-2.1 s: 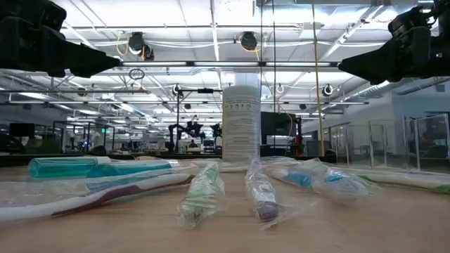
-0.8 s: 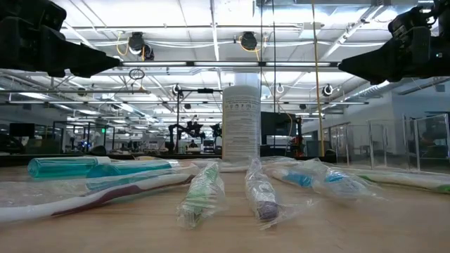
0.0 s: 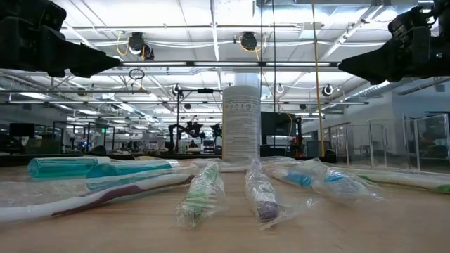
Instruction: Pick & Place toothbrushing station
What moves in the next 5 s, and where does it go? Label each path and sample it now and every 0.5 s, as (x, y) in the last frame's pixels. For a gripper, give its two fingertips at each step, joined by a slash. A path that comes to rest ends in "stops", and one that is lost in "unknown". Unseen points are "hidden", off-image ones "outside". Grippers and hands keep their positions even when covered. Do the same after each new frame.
robot's left gripper: (119, 60)/(105, 55) (119, 60)/(105, 55) (119, 60)/(105, 55) (119, 60)/(105, 55) (119, 60)/(105, 55) (119, 60)/(105, 55) (119, 60)/(105, 55) (119, 60)/(105, 55) (119, 60)/(105, 55) (119, 63)/(105, 50) (95, 48)/(63, 9)
robot's right gripper: (343, 70)/(340, 73) (343, 70)/(340, 73) (343, 70)/(340, 73) (343, 70)/(340, 73) (343, 70)/(340, 73) (342, 70)/(340, 73) (343, 70)/(340, 73) (343, 70)/(340, 73) (343, 70)/(340, 73) (343, 72)/(340, 75) (357, 6)/(352, 15)

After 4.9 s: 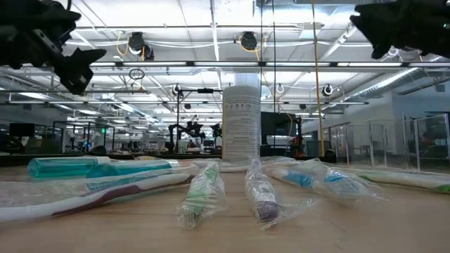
wrapped orange and white toothbrush: (183, 164) (183, 164) (183, 164) (183, 164) (183, 164) (183, 164) (183, 164) (183, 164) (187, 158) (196, 144) (216, 109)
robot's left gripper: (102, 50)/(75, 15) (75, 43)/outside (86, 31)/outside (108, 8)/outside outside (127, 45)/(134, 40) (145, 118)/(150, 120) (143, 156)/(148, 161) (150, 160)/(151, 162) (164, 148)/(164, 148) (193, 108)/(193, 108)
robot's right gripper: (355, 14)/(350, 22) outside/(332, 6) (324, 39)/(320, 44) (328, 24)/(330, 26) (326, 25)/(329, 27) (323, 30)/(326, 31) (319, 41)/(322, 42) (310, 58)/(317, 61) (310, 60)/(316, 64) (310, 60)/(316, 64) (284, 48)/(286, 55)

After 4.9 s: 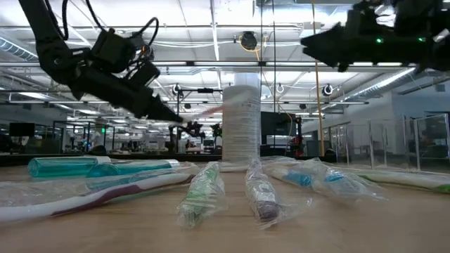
wrapped orange and white toothbrush: (212, 111) (236, 100) (243, 92) (249, 95) (251, 96) (266, 91) (290, 88) (315, 87) (335, 89) (335, 107) (337, 122)
robot's left gripper: (185, 117)/(185, 117) (205, 99)/(205, 99) (215, 83)/(216, 82) (215, 84)/(216, 82) (216, 83)/(217, 80) (210, 81)/(215, 80) (188, 77)/(194, 79) (192, 76)/(197, 78) (196, 73)/(201, 73) stops
robot's right gripper: (299, 41)/(301, 49) (235, 86)/(237, 79) (220, 100)/(223, 86) (224, 96)/(224, 94) (223, 95)/(224, 94) (238, 96)/(238, 95) (272, 54)/(272, 54) (305, 59)/(305, 59) (302, 72)/(302, 72) (299, 94)/(300, 94) (299, 88)/(302, 92)

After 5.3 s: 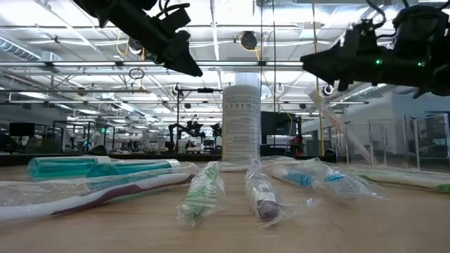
small teal mouthwash bottle: (69, 167) (69, 167) (69, 167) (69, 167) (69, 167) (69, 167) (74, 166) (99, 161) (138, 163) (157, 165) (158, 165)
robot's left gripper: (199, 73)/(203, 73) (192, 87)/(194, 83) (166, 99)/(167, 93) (117, 144)/(125, 142) (86, 152)/(95, 151) (82, 152)/(90, 153) (51, 182)/(55, 192) (74, 175)/(77, 177) (175, 142)/(178, 140) (156, 154)/(148, 153) (155, 178)/(140, 182)
robot's right gripper: (300, 58)/(302, 65) (310, 26)/(310, 35) (315, 18)/(318, 21) (313, 7)/(318, 8) (312, 7)/(318, 8) (312, 8)/(317, 11) (309, 12)/(313, 15) (308, 13)/(312, 17) (307, 14)/(311, 20) (303, 22)/(306, 28) (298, 34)/(300, 41)

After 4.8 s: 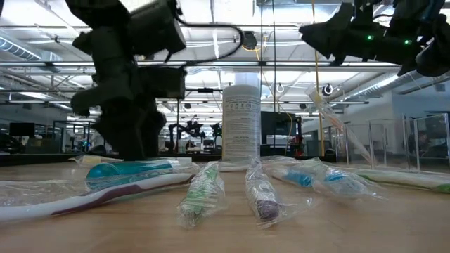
small teal mouthwash bottle: (157, 165) (159, 165) (221, 134) (254, 58) (255, 52) (256, 45) (257, 45) (259, 51) (302, 69) (354, 90) (366, 97)
robot's left gripper: (156, 172)/(143, 175) (158, 174)/(150, 176) (221, 137)/(221, 138) (254, 65)/(257, 61) (256, 55)/(258, 50) (258, 52)/(259, 47) (257, 53)/(259, 48) (255, 59)/(260, 52) (249, 59)/(255, 52) (246, 69)/(252, 63) (246, 69)/(251, 63)
robot's right gripper: (300, 29)/(302, 36) (298, 34)/(300, 41) (297, 30)/(296, 37) (296, 33)/(294, 39) (271, 18)/(265, 28) (258, 21)/(254, 30) (257, 24)/(254, 28) (256, 32)/(254, 37) (294, 44)/(291, 50) (340, 74)/(338, 79) (343, 76)/(341, 81)

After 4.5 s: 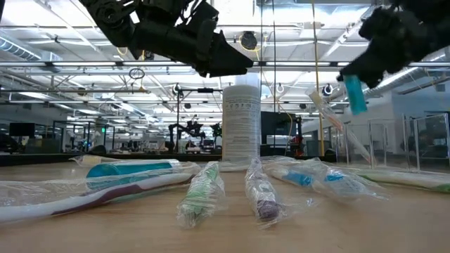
small teal mouthwash bottle: (354, 90) (366, 97) (377, 103) (385, 115) (391, 128) (398, 141) stops
clear acrylic organizer: (390, 144) (393, 144) (396, 144) stops
robot's left gripper: (246, 69)/(252, 63) (246, 69)/(251, 63) (246, 70)/(251, 63) (246, 69)/(251, 63) (246, 69)/(251, 63) (242, 82)/(246, 77) (239, 90)/(243, 85) (234, 138)/(238, 137) (225, 152)/(230, 151) (224, 173)/(228, 174) (232, 164)/(233, 164)
robot's right gripper: (340, 74)/(338, 79) (343, 76)/(341, 81) (363, 90)/(359, 95) (369, 105)/(363, 112) (344, 74)/(337, 80) (316, 11)/(314, 16) (302, 29)/(304, 34) (288, 37)/(288, 43) (293, 20)/(289, 30) (293, 7)/(289, 18) (291, 23)/(288, 34)

